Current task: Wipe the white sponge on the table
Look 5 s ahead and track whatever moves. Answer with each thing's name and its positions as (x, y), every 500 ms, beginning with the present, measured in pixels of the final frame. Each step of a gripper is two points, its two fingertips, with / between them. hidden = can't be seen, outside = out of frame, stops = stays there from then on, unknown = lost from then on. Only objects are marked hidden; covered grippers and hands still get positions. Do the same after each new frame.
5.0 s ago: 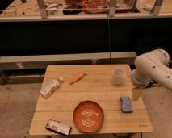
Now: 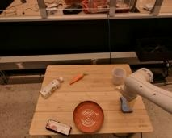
robot's right gripper: (128, 108)/(115, 92) (129, 107)/(115, 92) (131, 106)/(115, 92) (131, 106)/(115, 93) (131, 106)/(113, 94) (131, 106)/(113, 96) (131, 107)/(112, 98) (131, 107)/(112, 99) (131, 107)/(112, 101) (130, 107)/(112, 102) (131, 107)/(112, 102)

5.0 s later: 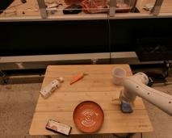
robot's right gripper: (131, 107)/(112, 102) (131, 107)/(112, 103) (131, 108)/(113, 103) (131, 109)/(114, 103) (132, 109)/(114, 104) (133, 110)/(115, 104) (133, 110)/(115, 104) (134, 110)/(116, 104) stops

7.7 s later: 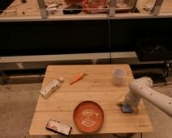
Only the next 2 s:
robot's right gripper: (135, 113)/(117, 106) (135, 114)/(117, 106) (135, 114)/(117, 107) (132, 110)/(120, 105) (125, 105)/(123, 104)

